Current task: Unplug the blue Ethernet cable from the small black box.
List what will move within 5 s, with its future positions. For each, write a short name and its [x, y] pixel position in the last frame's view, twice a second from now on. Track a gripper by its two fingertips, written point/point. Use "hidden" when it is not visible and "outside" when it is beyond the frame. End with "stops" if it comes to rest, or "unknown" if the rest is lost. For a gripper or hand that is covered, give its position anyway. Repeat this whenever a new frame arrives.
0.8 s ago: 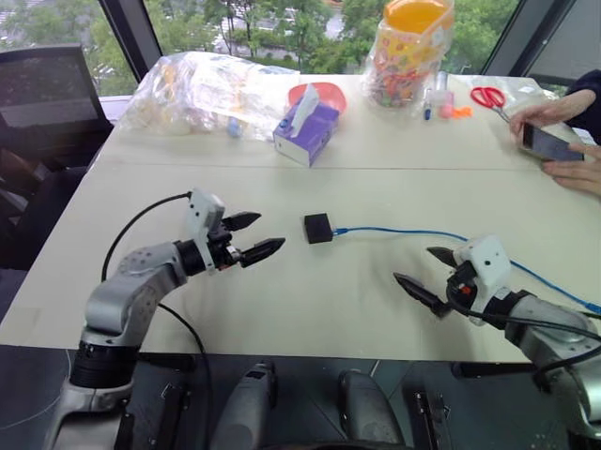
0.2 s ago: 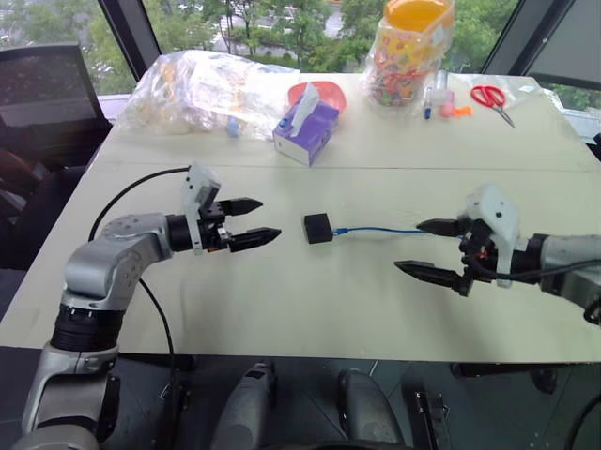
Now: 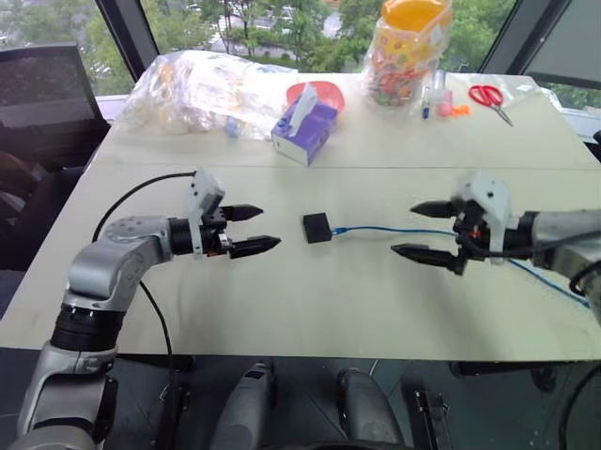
small black box: [317, 228] [317, 228] [317, 228] [329, 196] [324, 186] [316, 189] [315, 195] [312, 202] stops
blue Ethernet cable: [471, 243] [471, 243] [471, 243] [474, 235] [462, 243] [455, 247] [454, 250] [453, 252] [450, 253] [450, 254] [447, 259]
left gripper: [264, 211]/[281, 240] [262, 207]/[282, 237] [254, 207]/[277, 237] [264, 193]/[287, 221] [285, 178]/[303, 206] [301, 179]/[313, 206] [307, 187]/[314, 206] [307, 197]/[311, 207] stops
right gripper: [409, 210]/[391, 247] [347, 209]/[340, 247] [332, 214]/[328, 239] [344, 196]/[342, 207] [342, 193]/[341, 202] [335, 193]/[334, 204] [334, 198]/[333, 210] [342, 197]/[336, 218] [351, 197]/[339, 226] [337, 206]/[331, 222] [334, 212]/[329, 221]

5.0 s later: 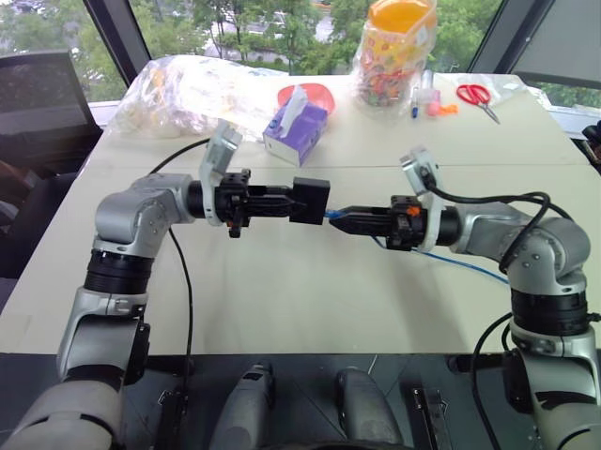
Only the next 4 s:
small black box: [310, 201] [310, 201] [311, 201] [309, 203] [311, 216] [305, 224] [317, 216] [333, 209] [333, 210]
left gripper: [304, 197]/[307, 205] [305, 197]/[308, 205] [305, 197]/[308, 206] [304, 200]/[307, 209] [306, 212]/[309, 222] [300, 220]/[303, 230] [312, 213]/[316, 224] [324, 205]/[333, 219] [311, 203]/[328, 224]
right gripper: [334, 212]/[329, 221] [331, 211]/[326, 220] [329, 210]/[325, 221] [328, 214]/[324, 222] [331, 226]/[327, 234] [351, 230]/[348, 236] [399, 201]/[396, 205] [438, 185]/[413, 189] [445, 194]/[409, 199]

